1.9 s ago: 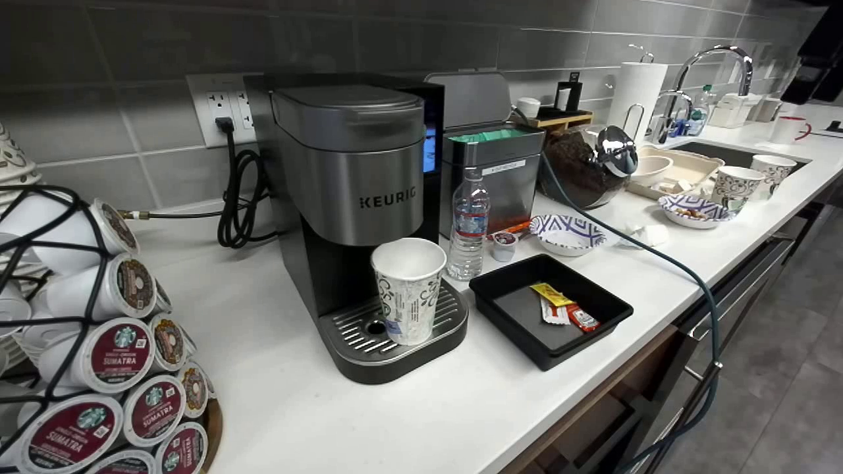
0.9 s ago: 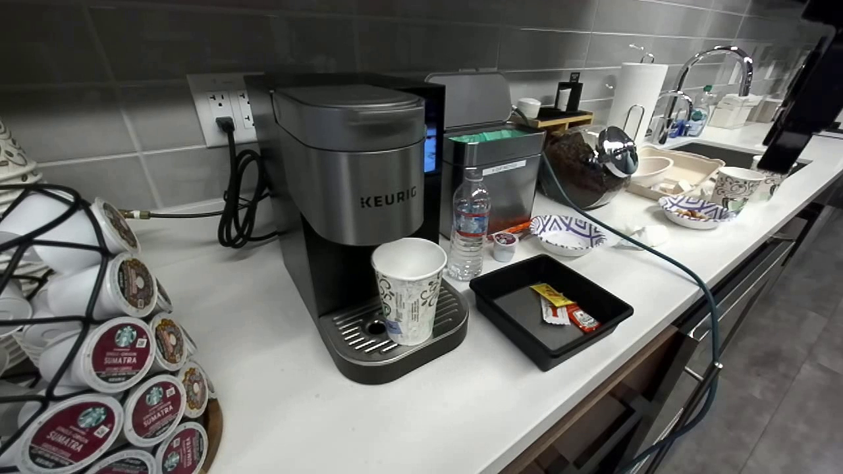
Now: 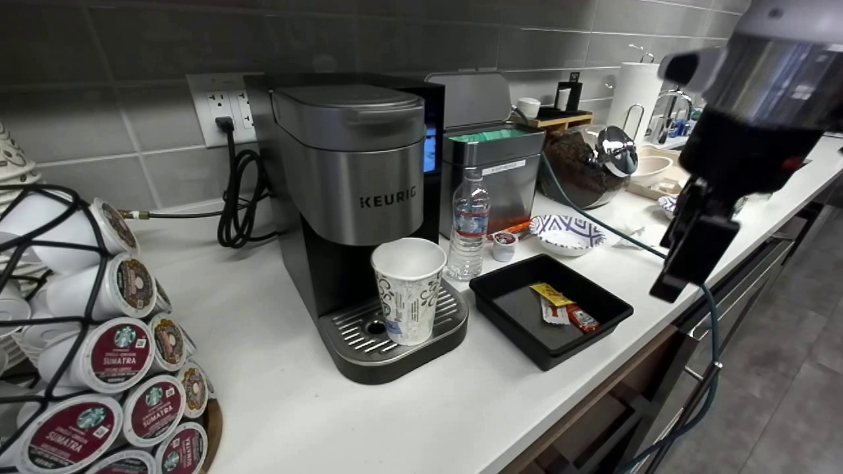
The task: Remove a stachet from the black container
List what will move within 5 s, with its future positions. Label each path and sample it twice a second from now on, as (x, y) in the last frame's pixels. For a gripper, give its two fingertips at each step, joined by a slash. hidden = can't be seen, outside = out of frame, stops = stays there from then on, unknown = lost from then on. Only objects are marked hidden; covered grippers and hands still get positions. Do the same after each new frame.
gripper: (668, 245)/(662, 290) (605, 276)/(592, 323) (580, 265)/(569, 310) (573, 269)/(565, 315) (557, 267)/(554, 304) (552, 280)/(553, 317) (550, 289)/(551, 305) (549, 294)/(549, 294) (554, 283)/(554, 298) (557, 288)/(554, 327) (558, 283)/(553, 325)

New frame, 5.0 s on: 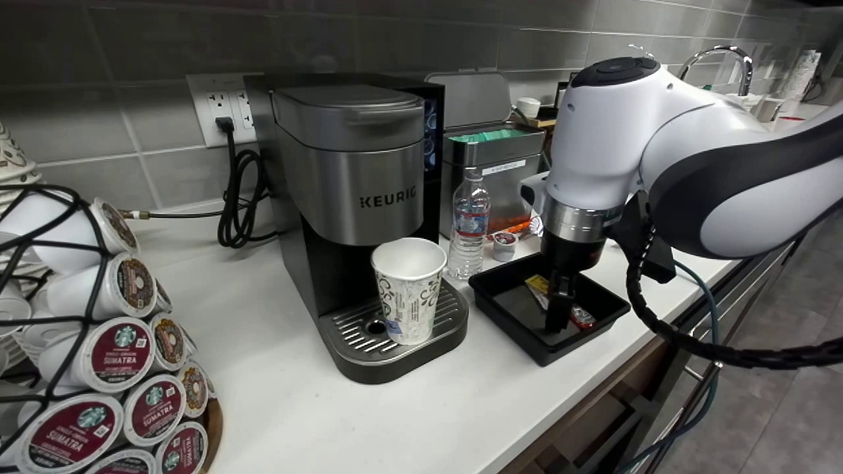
yellow sachet: (545, 288) (545, 285) (544, 284) (546, 290) (547, 290) (546, 290) (546, 290) (545, 287) (545, 281) (546, 280) (530, 280)
gripper: (558, 283)/(553, 325) (549, 293)/(544, 318) (545, 317)/(545, 318) (558, 329)/(558, 329) (546, 279)/(531, 293) (566, 261)/(539, 294) (569, 277)/(550, 303) (555, 277)/(539, 298) (556, 272)/(540, 290) (549, 284)/(549, 284) (541, 284)/(541, 285)

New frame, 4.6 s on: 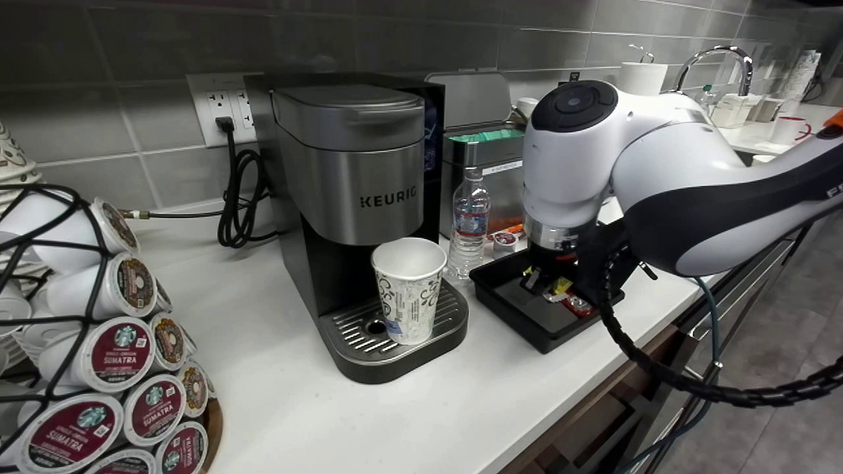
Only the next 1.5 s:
yellow sachet: (547, 280) (526, 280) (553, 225) (570, 196)
gripper: (549, 284)/(548, 284) (537, 278)/(537, 278) (561, 210)/(561, 210) (582, 188)/(582, 189)

